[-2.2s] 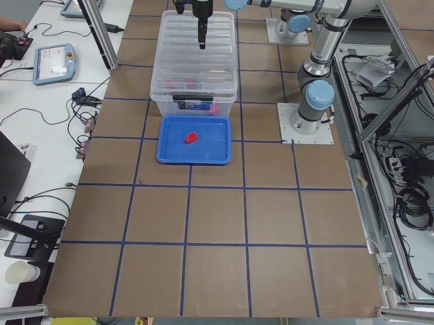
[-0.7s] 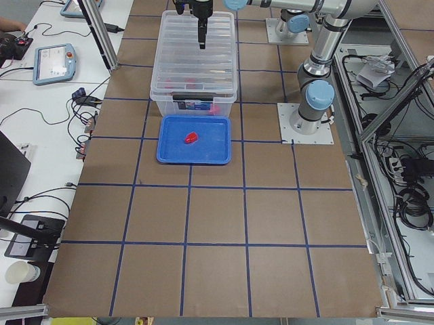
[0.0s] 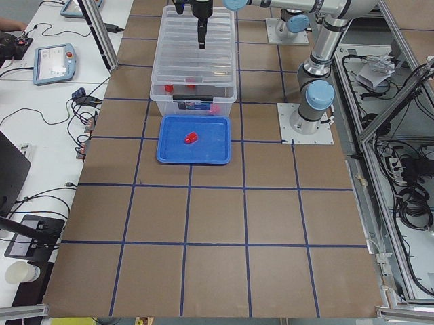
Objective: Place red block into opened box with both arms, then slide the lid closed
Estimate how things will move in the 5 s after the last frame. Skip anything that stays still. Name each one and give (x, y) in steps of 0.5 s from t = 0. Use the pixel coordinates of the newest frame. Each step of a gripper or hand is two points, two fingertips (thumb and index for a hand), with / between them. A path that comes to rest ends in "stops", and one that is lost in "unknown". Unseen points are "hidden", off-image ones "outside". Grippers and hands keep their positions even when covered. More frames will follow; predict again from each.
clear ribbed plastic lid: (196, 44) (197, 37) (198, 31) (198, 26) stops
robot's left gripper: (202, 49)/(204, 36) (203, 49)/(204, 36) (203, 49)/(204, 36) (200, 51)/(202, 37) (192, 74)/(191, 60) (186, 113)/(183, 97) (192, 135)/(187, 119) (197, 142)/(190, 128) (196, 146)/(189, 132) (197, 145)/(191, 132) (196, 141)/(193, 135)
robot's right gripper: (194, 11)/outside (195, 0)/outside outside outside outside outside stops

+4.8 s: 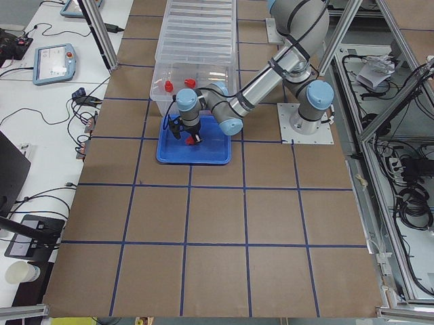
red block: (192, 139) (184, 124) (189, 95) (194, 77) (193, 83) (193, 90) (193, 93) (193, 94) hidden hidden hidden
person's hand: outside outside outside (11, 19)/(16, 16) (22, 27)/(27, 26) stops
robot's left gripper: (198, 143)/(194, 137) (190, 129)/(187, 124) (195, 90)/(193, 85) (201, 80)/(200, 75) (198, 88)/(198, 83) (198, 95)/(197, 90) (199, 98)/(198, 93) (198, 99)/(197, 94) (189, 98)/(188, 87) (187, 82)/(187, 68) (201, 52)/(200, 38)

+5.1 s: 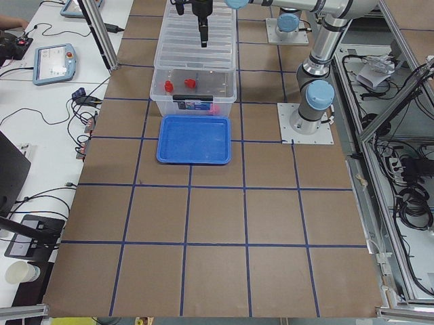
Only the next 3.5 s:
clear ribbed plastic lid: (197, 32) (196, 41) (195, 47) stops
robot's right gripper: outside (204, 6)/outside (203, 12)/(201, 3) (201, 7)/outside outside outside stops

